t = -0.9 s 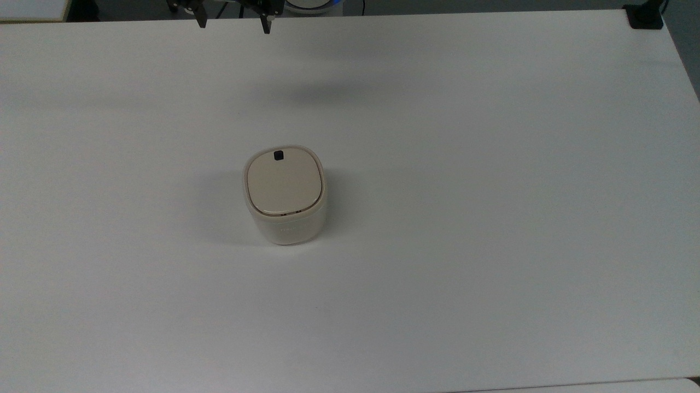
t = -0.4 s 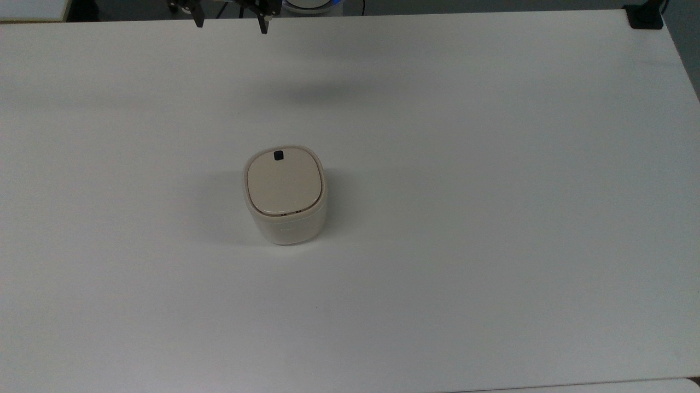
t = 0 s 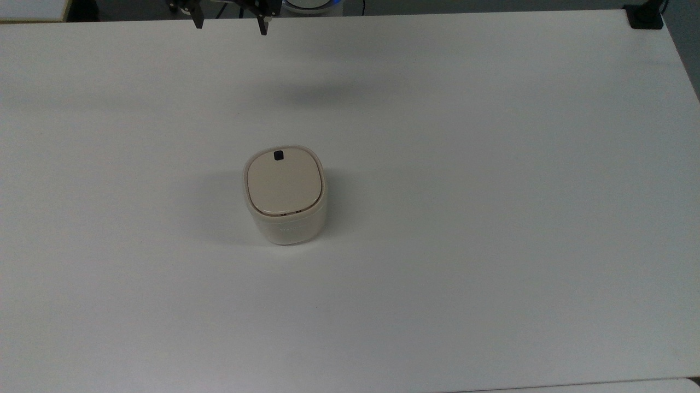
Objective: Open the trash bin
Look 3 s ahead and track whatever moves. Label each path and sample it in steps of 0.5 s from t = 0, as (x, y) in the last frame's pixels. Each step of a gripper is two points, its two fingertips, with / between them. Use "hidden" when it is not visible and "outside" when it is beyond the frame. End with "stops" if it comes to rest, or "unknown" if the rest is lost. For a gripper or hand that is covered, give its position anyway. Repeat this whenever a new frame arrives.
black robot gripper: (199, 27)/(264, 34) (236, 66)/(256, 67) (260, 120)/(266, 119) (277, 167)/(283, 166) (285, 184)/(290, 183) (274, 158)/(284, 157) (221, 59)/(256, 59)

